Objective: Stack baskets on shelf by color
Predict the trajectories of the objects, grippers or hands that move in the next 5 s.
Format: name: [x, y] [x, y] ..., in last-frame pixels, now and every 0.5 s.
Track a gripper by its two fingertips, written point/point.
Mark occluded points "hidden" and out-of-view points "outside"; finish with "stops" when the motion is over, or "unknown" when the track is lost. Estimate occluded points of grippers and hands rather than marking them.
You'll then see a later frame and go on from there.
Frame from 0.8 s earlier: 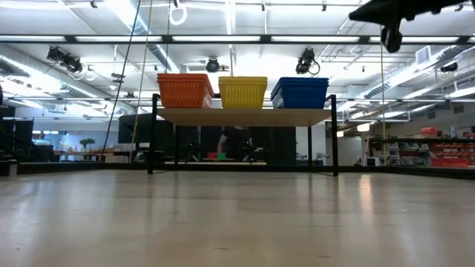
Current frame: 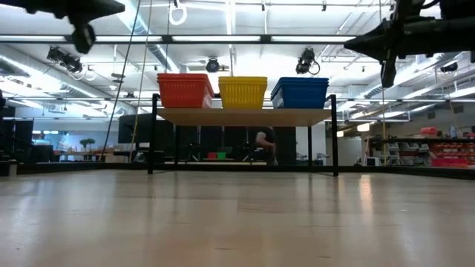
robot's left gripper: [130, 9]/[130, 9] [123, 29]/[123, 28] [128, 67]/[128, 67] [128, 72]/[127, 71] stops
robot's right gripper: [343, 47]/[343, 47] [348, 52]/[348, 52] [350, 67]/[350, 67] [359, 68]/[359, 69] stops

